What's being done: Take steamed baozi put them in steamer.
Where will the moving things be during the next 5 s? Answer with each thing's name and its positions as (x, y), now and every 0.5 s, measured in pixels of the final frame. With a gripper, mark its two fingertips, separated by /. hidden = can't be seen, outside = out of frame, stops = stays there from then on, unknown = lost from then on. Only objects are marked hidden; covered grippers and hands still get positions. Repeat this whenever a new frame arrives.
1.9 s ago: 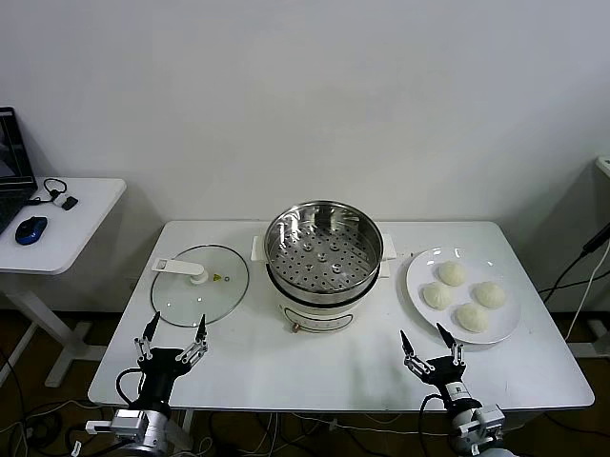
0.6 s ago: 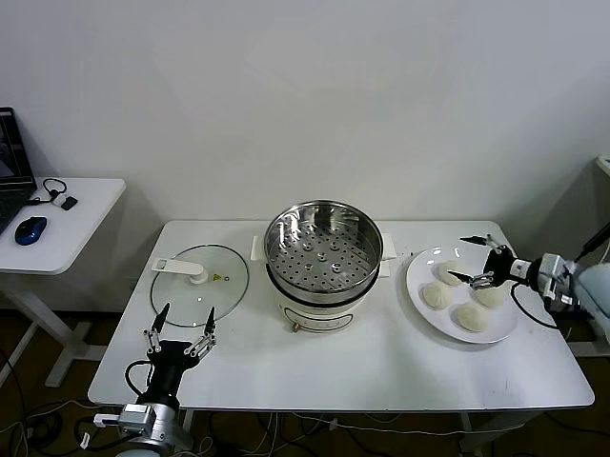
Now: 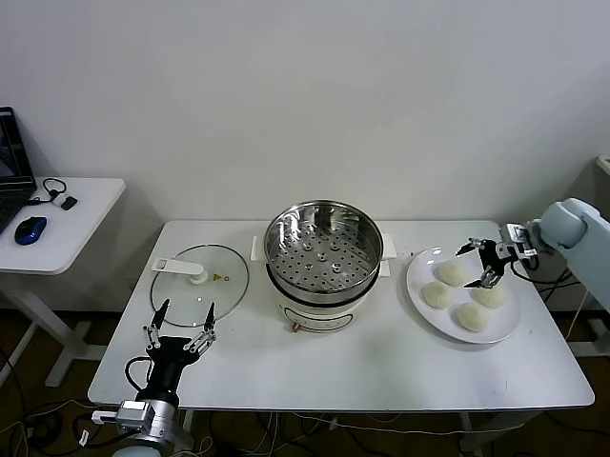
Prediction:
white baozi: (452, 273) (452, 273) (452, 273) (452, 273) (452, 273) (453, 270) (450, 250) (419, 205) (367, 191) (325, 210) (319, 222)
robot's left gripper: (167, 296)/(212, 299) (167, 298)/(211, 300) (167, 298)/(212, 301) (167, 301)/(211, 303) (167, 304)/(211, 306) (166, 304)/(210, 306) (165, 307)/(209, 309) (163, 308)/(208, 309) (156, 304)/(201, 304) stops
robot's right gripper: (457, 258)/(466, 289) (457, 258)/(470, 287) (449, 261)/(461, 289) (445, 261)/(456, 290) (445, 265)/(455, 290) (447, 263)/(455, 286) (439, 237)/(451, 260) (398, 188)/(415, 211) (337, 191)/(358, 211) (308, 214)/(332, 228) (306, 224)/(330, 235)

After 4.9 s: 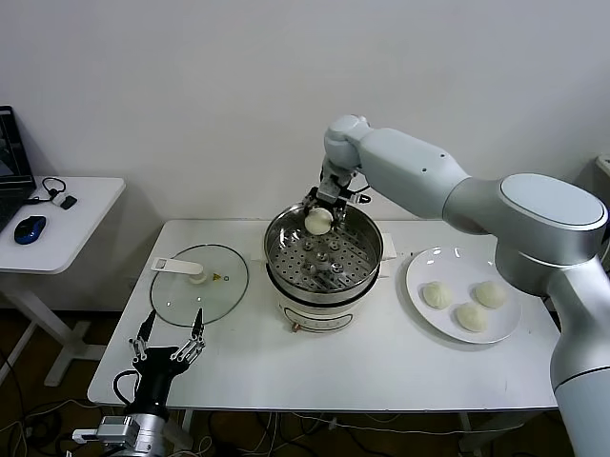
robot's right gripper: (305, 223)/(329, 234) (309, 228)/(333, 238) (308, 228)/(338, 240) (312, 208)/(341, 227) (392, 200)/(412, 230) (440, 243)/(453, 274) (438, 271)/(449, 301) (429, 282)/(440, 311) (428, 285)/(438, 313) (429, 290)/(437, 311) (430, 281)/(437, 301)

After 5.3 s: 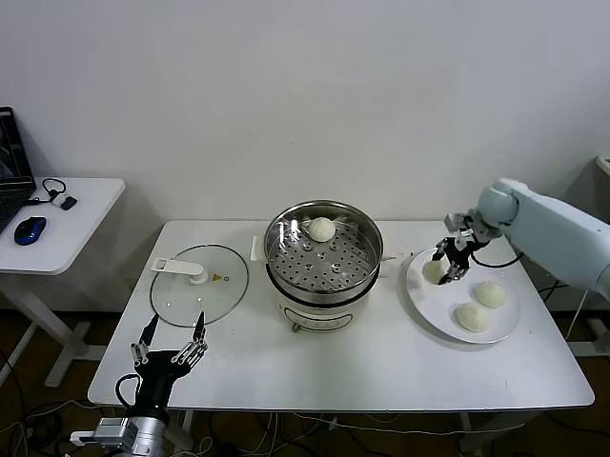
white baozi: (436, 271) (414, 226) (358, 207) (311, 222) (293, 242) (291, 249) stops
robot's right gripper: (427, 261)/(434, 281) (400, 214)/(408, 236) (342, 198)/(349, 221) (297, 222)/(305, 244) (286, 240)/(294, 261) (285, 244)/(292, 266) (283, 242)/(293, 270) (304, 224)/(317, 252) (383, 207)/(396, 238) (450, 245)/(462, 278) (471, 286)/(486, 318)

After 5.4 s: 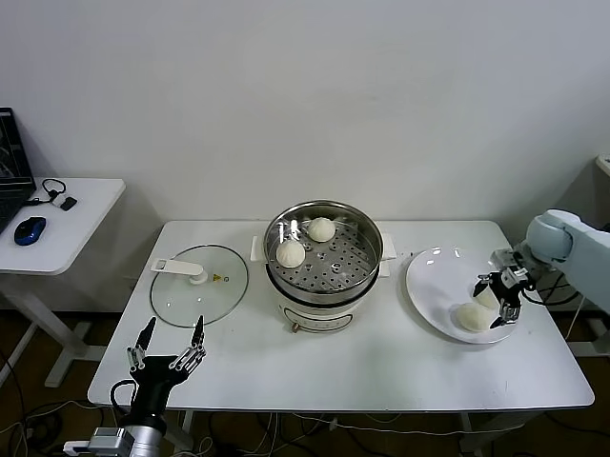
white baozi: (472, 317) (472, 317) (472, 316) (468, 307) (460, 284) (430, 239) (393, 226) (361, 243) (328, 260) (316, 270) (317, 275)
robot's right gripper: (471, 301)/(487, 333) (463, 304)/(478, 335) (460, 306)/(475, 336) (461, 309)/(474, 335) (451, 286)/(465, 312) (417, 226)/(436, 251) (346, 210)/(373, 231) (299, 239)/(330, 253) (295, 266)/(327, 275) (298, 280)/(330, 288) (301, 284)/(332, 291)

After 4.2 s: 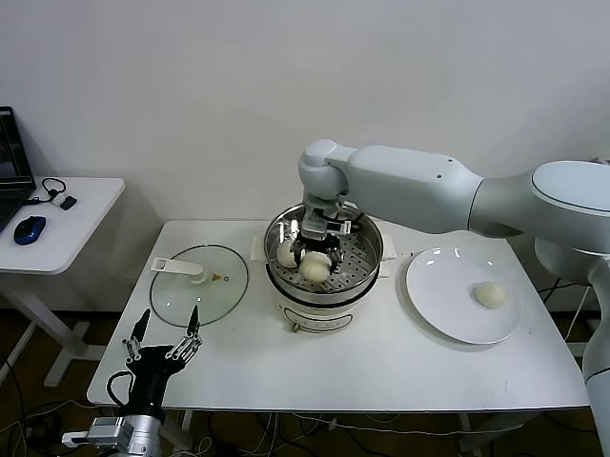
robot's left gripper: (148, 306)/(194, 302) (149, 306)/(195, 302) (151, 306)/(197, 302) (151, 306)/(197, 302) (152, 305)/(198, 301) (159, 302)/(205, 299) (164, 299)/(210, 298) (162, 302)/(207, 300) (162, 305)/(208, 303) stops
robot's right gripper: (298, 273)/(329, 282) (299, 283)/(331, 290) (300, 285)/(333, 292) (302, 276)/(338, 285) (317, 237)/(350, 254) (395, 205)/(418, 234) (466, 234)/(480, 265) (490, 261)/(504, 292) (488, 278)/(502, 308) (484, 284)/(497, 313) (484, 286)/(497, 315)

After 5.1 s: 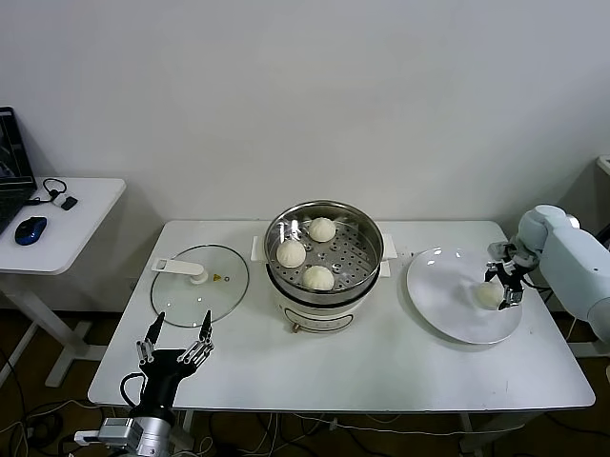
white baozi: (490, 294) (489, 290) (482, 272) (439, 231) (396, 189) (350, 214) (347, 241) (348, 255) stops
robot's left gripper: (162, 309)/(207, 307) (162, 309)/(207, 307) (162, 307)/(207, 304) (165, 305)/(210, 302) (167, 300)/(212, 297) (160, 299)/(206, 296) (161, 300)/(207, 296) (162, 300)/(207, 297) (161, 300)/(207, 297) stops
robot's right gripper: (483, 286)/(496, 314) (483, 288)/(493, 311) (476, 266)/(485, 290) (443, 215)/(453, 239) (390, 183)/(399, 208) (341, 206)/(351, 229) (343, 237)/(353, 259) (342, 251)/(353, 273) (339, 247)/(352, 274) (336, 219)/(347, 248) (346, 179)/(344, 212)

